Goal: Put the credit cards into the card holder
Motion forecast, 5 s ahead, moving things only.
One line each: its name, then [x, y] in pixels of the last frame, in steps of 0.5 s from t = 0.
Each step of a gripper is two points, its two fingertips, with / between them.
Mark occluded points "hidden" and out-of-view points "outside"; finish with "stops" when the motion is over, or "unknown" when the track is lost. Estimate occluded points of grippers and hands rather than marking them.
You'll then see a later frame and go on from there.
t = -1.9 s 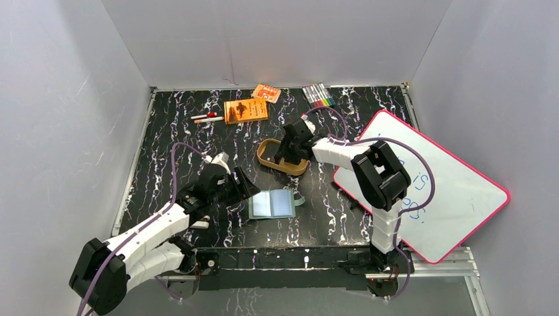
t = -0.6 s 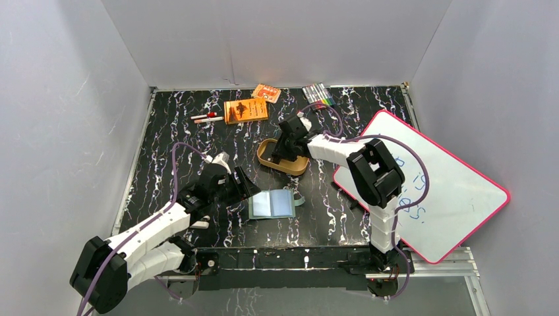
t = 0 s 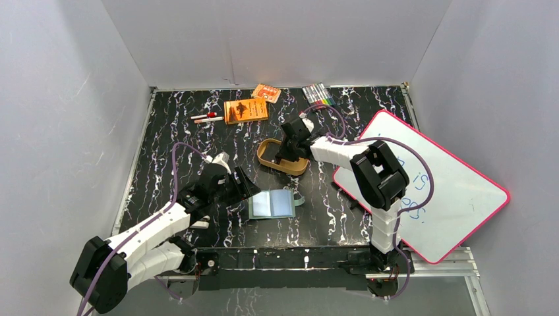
black credit card: [273, 153] [273, 152] [274, 150] [275, 145] [275, 143] [284, 178] [288, 191] [283, 196] [278, 201] stops
robot's left gripper: [247, 195]/[260, 190] [247, 196]/[260, 190] [247, 196]/[259, 190] [246, 194]/[258, 188] [240, 187]/[252, 181] [239, 186]/[253, 181] [244, 191]/[258, 188] [252, 194]/[263, 192] [251, 205]/[260, 202] [249, 208]/[256, 205] [249, 209]/[255, 206]
robot's right gripper: [278, 154]/[282, 156] [281, 154]/[282, 155] [280, 151]/[280, 151] [278, 146]/[278, 146] [279, 134]/[279, 134] [293, 177]/[293, 177] [296, 192]/[296, 192] [288, 197]/[288, 197] [283, 200]/[283, 200] stops

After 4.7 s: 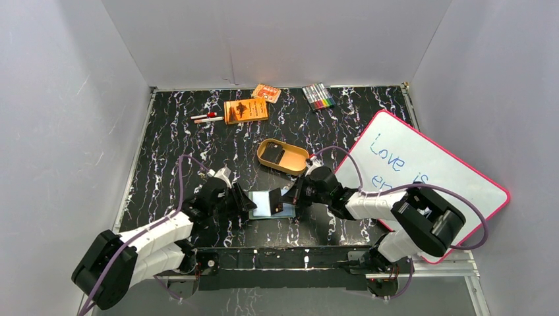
black credit card: [276, 201] [275, 201] [273, 201] [272, 201] [270, 202] [267, 203] [267, 203] [266, 203] stops
robot's right gripper: [281, 198]/[281, 198] [281, 199]/[281, 199] [278, 200]/[278, 200] [277, 200]/[277, 200] [275, 202]/[275, 202] [273, 202]/[273, 202] [273, 200]/[273, 200] [272, 201]/[272, 201] [266, 202]/[266, 202] [262, 202]/[269, 204] [265, 192]/[280, 194]

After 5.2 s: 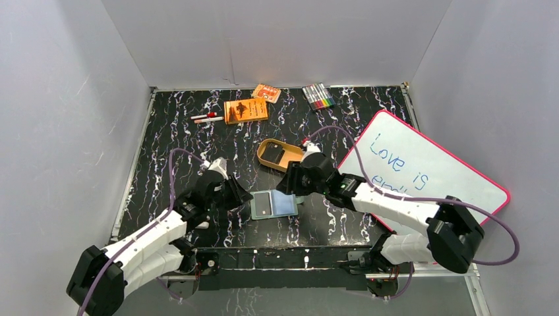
black credit card: [273, 154] [273, 154] [273, 154] [273, 154] [273, 154] [273, 153] [275, 152] [278, 149] [282, 140] [283, 147] [286, 157]
robot's left gripper: [249, 198]/[252, 196] [256, 198]/[259, 196] [253, 197]/[257, 195] [253, 198]/[256, 196] [253, 198]/[256, 196] [253, 198]/[256, 196] [253, 198]/[256, 196] [251, 198]/[254, 197] [244, 186]/[249, 184] [246, 161]/[260, 158] [251, 158]/[263, 157]
robot's right gripper: [278, 187]/[287, 187] [289, 174]/[302, 175] [279, 150]/[290, 156] [273, 153]/[284, 159] [275, 155]/[282, 159] [277, 155]/[279, 156] [279, 154]/[279, 154] [281, 149]/[281, 149] [288, 140]/[288, 140] [291, 148]/[291, 148] [295, 155]/[295, 155]

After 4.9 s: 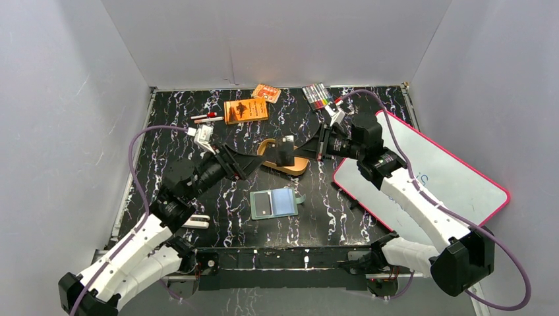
black credit card: [285, 151] [295, 196] [296, 201] [295, 205] [292, 207] [290, 205] [287, 206] [284, 207] [283, 206] [284, 206] [277, 217]
robot's left gripper: [254, 156]/[265, 156] [255, 192]/[267, 188] [256, 201]/[266, 197] [258, 201]/[268, 197] [261, 202]/[271, 198] [262, 205]/[272, 201] [267, 202]/[279, 198] [268, 201]/[279, 197] [271, 200]/[275, 199] stops
robot's right gripper: [292, 152]/[292, 152] [301, 195]/[301, 195] [303, 203]/[303, 203] [302, 204]/[302, 204] [297, 205]/[297, 205] [293, 203]/[293, 203] [290, 203]/[290, 203] [288, 205]/[288, 205] [288, 204]/[288, 204] [291, 200]/[291, 200] [283, 214]/[283, 214]

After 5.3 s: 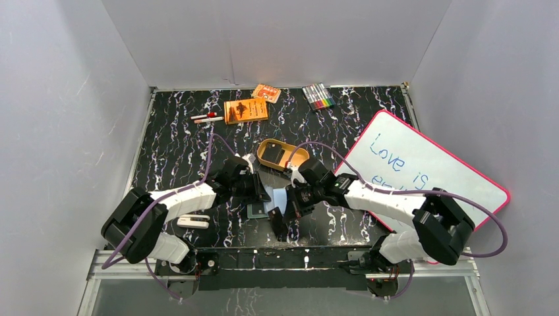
black credit card: [278, 223] [279, 224] [279, 217] [281, 213] [281, 207] [279, 197] [271, 195] stops
robot's left gripper: [268, 200]/[271, 199] [267, 200]/[270, 199] [266, 199]/[270, 198] [255, 200]/[263, 198] [251, 198]/[255, 197] [254, 192]/[254, 192] [239, 190]/[253, 186] [244, 202]/[249, 200] stops
robot's right gripper: [283, 221]/[283, 221] [283, 221]/[283, 221] [284, 216]/[284, 216] [287, 213]/[287, 213] [285, 205]/[285, 205] [286, 199]/[286, 199] [276, 196]/[276, 196] stops

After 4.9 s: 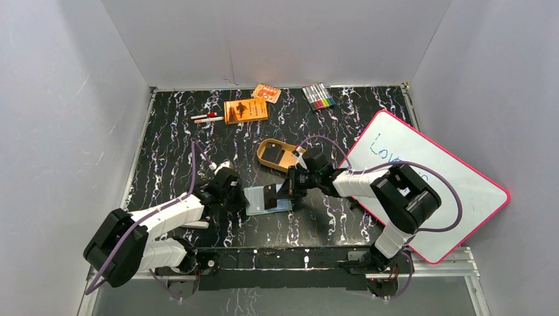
black credit card: [270, 196] [268, 198] [266, 197] [264, 197] [265, 198] [261, 198] [258, 198] stops
robot's right gripper: [276, 196]/[276, 196] [275, 198]/[275, 198] [272, 197]/[272, 197] [269, 196]/[269, 196] [271, 198]/[271, 198] [267, 198]/[267, 198] [263, 198]/[263, 198] [261, 199]/[262, 200] [259, 197]/[265, 198] stops

